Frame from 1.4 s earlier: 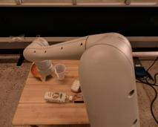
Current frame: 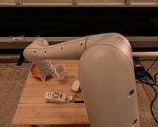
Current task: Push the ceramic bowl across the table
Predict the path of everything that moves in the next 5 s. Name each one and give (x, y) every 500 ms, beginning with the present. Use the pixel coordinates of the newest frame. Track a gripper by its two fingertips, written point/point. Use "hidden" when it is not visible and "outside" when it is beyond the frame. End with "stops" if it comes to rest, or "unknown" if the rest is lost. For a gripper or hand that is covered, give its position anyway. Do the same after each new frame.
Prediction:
orange ceramic bowl: (42, 69) (42, 69) (42, 69) (42, 69) (42, 69) (42, 69) (42, 69) hidden (39, 75) (37, 77) (36, 81)
robot's right gripper: (44, 83)/(59, 78) (44, 83)/(59, 78) (44, 83)/(59, 78) (39, 79)/(53, 74) (31, 72)/(45, 67) (37, 68)/(49, 65) (36, 70)/(48, 66) (35, 75)/(47, 70) (33, 80)/(45, 74) (31, 85)/(43, 79) (30, 90)/(43, 83)

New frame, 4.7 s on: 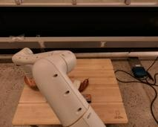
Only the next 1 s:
orange ceramic bowl: (36, 79) (35, 82) (34, 85)
robot's right gripper: (31, 87)/(43, 80) (30, 91)/(42, 83) (28, 95)/(41, 87)

